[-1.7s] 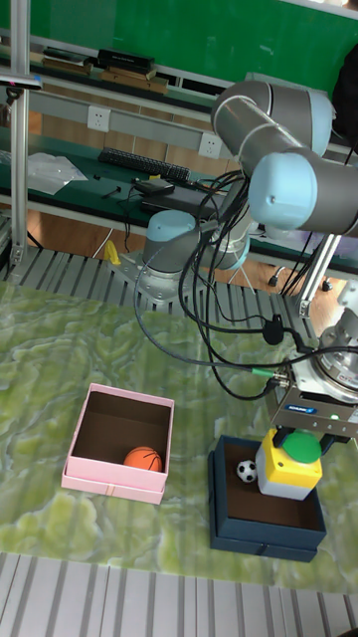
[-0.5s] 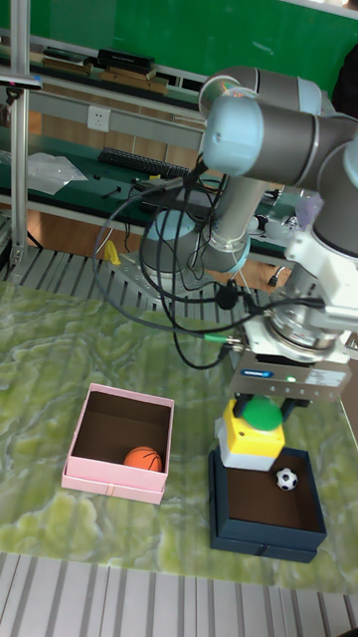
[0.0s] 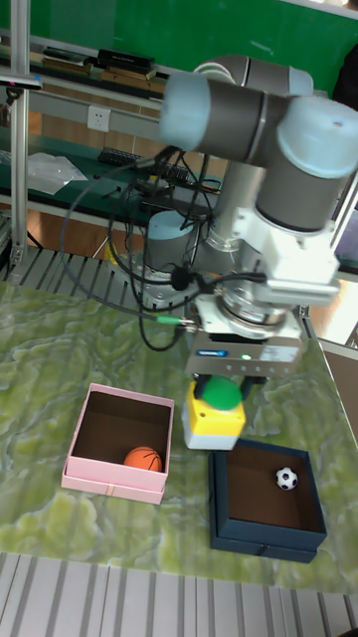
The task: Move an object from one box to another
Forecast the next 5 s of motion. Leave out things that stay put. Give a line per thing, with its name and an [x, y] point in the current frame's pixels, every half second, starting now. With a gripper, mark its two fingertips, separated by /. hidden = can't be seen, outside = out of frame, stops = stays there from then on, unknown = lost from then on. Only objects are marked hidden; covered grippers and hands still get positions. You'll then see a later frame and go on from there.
yellow switch box with green button: [214, 414] [176, 406] [150, 406] [127, 409] [122, 413] [121, 417] [120, 420] [120, 420] [119, 419] [119, 419] [121, 422]
black two-finger gripper: [197, 398]/[243, 400] [160, 391]/[205, 391] [134, 391]/[179, 393] [112, 393]/[156, 397] [107, 398]/[150, 402] [105, 402]/[149, 405] [103, 405]/[147, 406] [103, 404]/[146, 404] [103, 403]/[145, 402] [102, 402]/[144, 400] [105, 402]/[147, 398]

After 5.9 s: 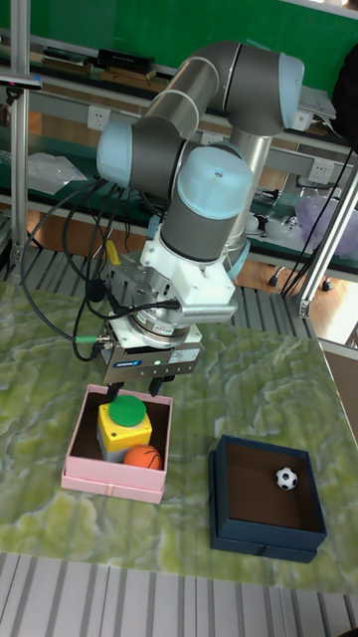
black two-finger gripper: [110, 401]/[153, 396] [113, 401]/[156, 394] [129, 407]/[172, 399] [162, 421]/[203, 414] [201, 438]/[237, 431] [240, 454]/[271, 449] [259, 466]/[287, 460] [263, 474]/[291, 467] [268, 483]/[294, 474] stops

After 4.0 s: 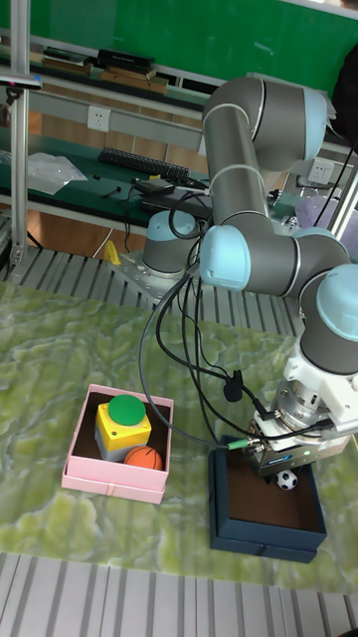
small soccer ball: [286, 479] [286, 479] [286, 479] [285, 474] stops
black two-finger gripper: [268, 483]/[294, 474] [269, 482]/[295, 473] [270, 481]/[295, 472] [270, 476]/[292, 466] [269, 470]/[289, 459] [270, 470]/[290, 458] [271, 471]/[291, 459] [272, 473]/[292, 461] [271, 476]/[292, 464] [270, 477]/[292, 465] [269, 478]/[291, 466]

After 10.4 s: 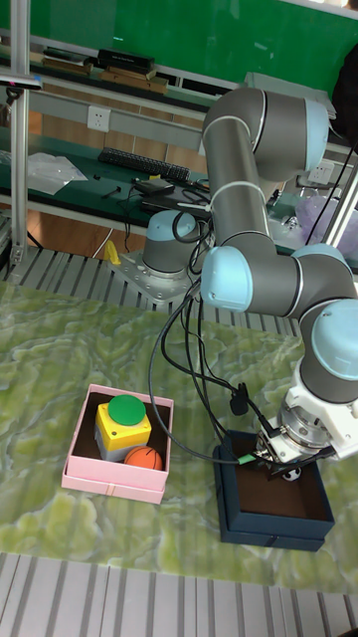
black two-finger gripper: [275, 476]/[295, 463] [271, 476]/[292, 463] [272, 477]/[293, 464] [274, 479]/[294, 465] [273, 479]/[292, 465] [275, 480]/[293, 465] stops

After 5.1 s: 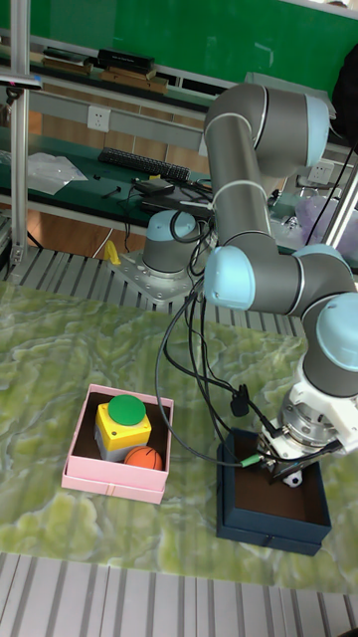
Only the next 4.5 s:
small soccer ball: [292, 476] [294, 477] [295, 478] [297, 478] [297, 478] [297, 479] [295, 480] [295, 482] [296, 483] [298, 484]
black two-finger gripper: [275, 481]/[294, 468] [278, 483]/[296, 469] [280, 485]/[297, 470] [281, 486]/[298, 471] [281, 489]/[298, 473] [280, 491]/[299, 476] [278, 488]/[297, 473] [278, 486]/[296, 472] [280, 489]/[298, 474] [282, 491]/[299, 476]

